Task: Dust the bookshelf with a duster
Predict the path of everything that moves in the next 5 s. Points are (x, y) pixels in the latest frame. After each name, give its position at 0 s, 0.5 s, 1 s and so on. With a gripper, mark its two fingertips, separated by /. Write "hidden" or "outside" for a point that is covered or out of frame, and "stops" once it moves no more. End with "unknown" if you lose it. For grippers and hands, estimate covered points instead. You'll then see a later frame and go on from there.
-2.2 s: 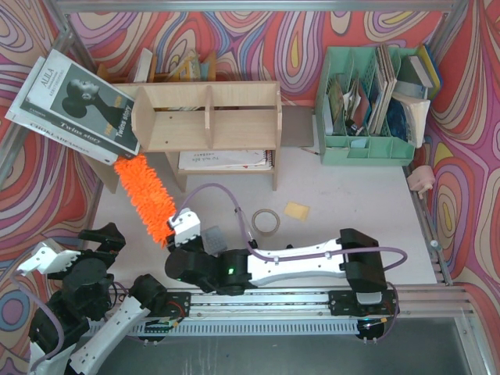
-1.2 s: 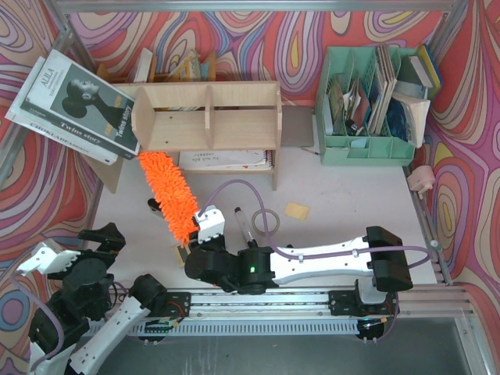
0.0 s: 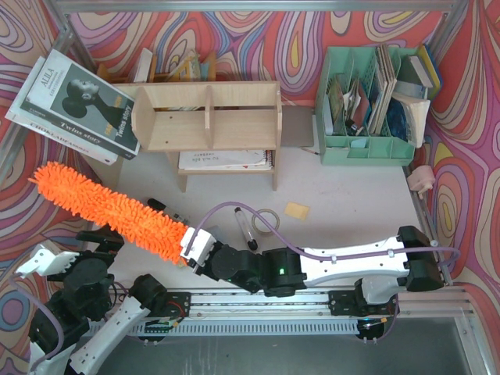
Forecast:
orange fluffy duster: (131, 220) (119, 193) (128, 187) (163, 204) (196, 210) (209, 213) (207, 220) (205, 230) (200, 235) (194, 241) (188, 245)
robot's left gripper: (90, 248)/(108, 225) (90, 248)/(108, 225) (90, 248)/(108, 225) (90, 248)/(108, 225) (92, 246)/(112, 223) (120, 221)/(141, 202) (146, 224)/(165, 204) (152, 228)/(167, 207) (159, 232)/(170, 211) (163, 235)/(171, 218) (165, 232)/(165, 227)
robot's right gripper: (192, 257)/(196, 249) (175, 234)/(179, 225) (187, 227)/(192, 219) (222, 239)/(227, 232) (252, 243)/(257, 237) (257, 249)/(261, 241) (261, 251)/(265, 243) (260, 257)/(263, 249) (255, 262)/(258, 254) (246, 266)/(249, 258) (245, 267)/(247, 259)

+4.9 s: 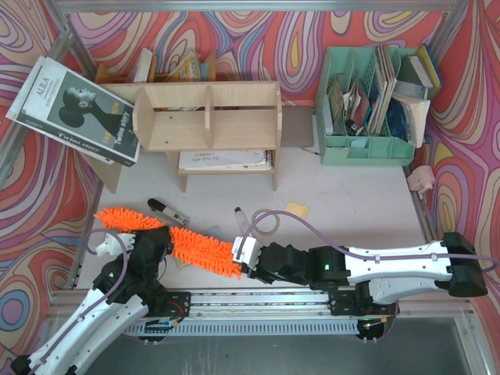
robot's left gripper: (165, 231)/(166, 227) (155, 234)/(156, 230) (155, 231)/(156, 226) (161, 232)/(161, 228) (160, 242)/(159, 218) (141, 233)/(147, 208) (132, 207)/(154, 187) (131, 208)/(156, 196) (134, 199)/(159, 190) (144, 196)/(169, 190) (145, 191)/(169, 185)
robot's right gripper: (245, 268)/(247, 261) (245, 256)/(252, 240) (256, 236)/(275, 218) (255, 237)/(281, 217) (258, 233)/(286, 216) (282, 210)/(314, 203) (296, 198)/(327, 197) (301, 192)/(331, 193) (302, 192)/(332, 193) (303, 194)/(332, 195) (322, 179)/(349, 185)

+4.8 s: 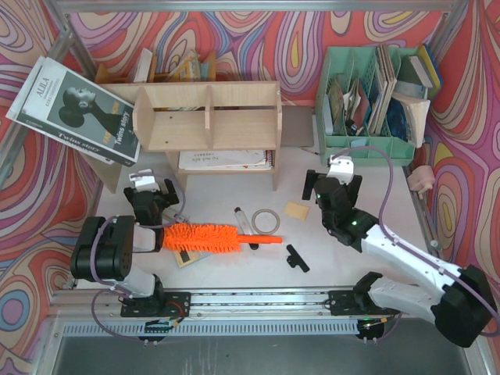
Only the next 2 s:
robot's right gripper: (312, 182)/(341, 186) (332, 181)/(358, 188) (332, 178)/(357, 183) (327, 180)/(352, 181) (325, 181)/(350, 182)

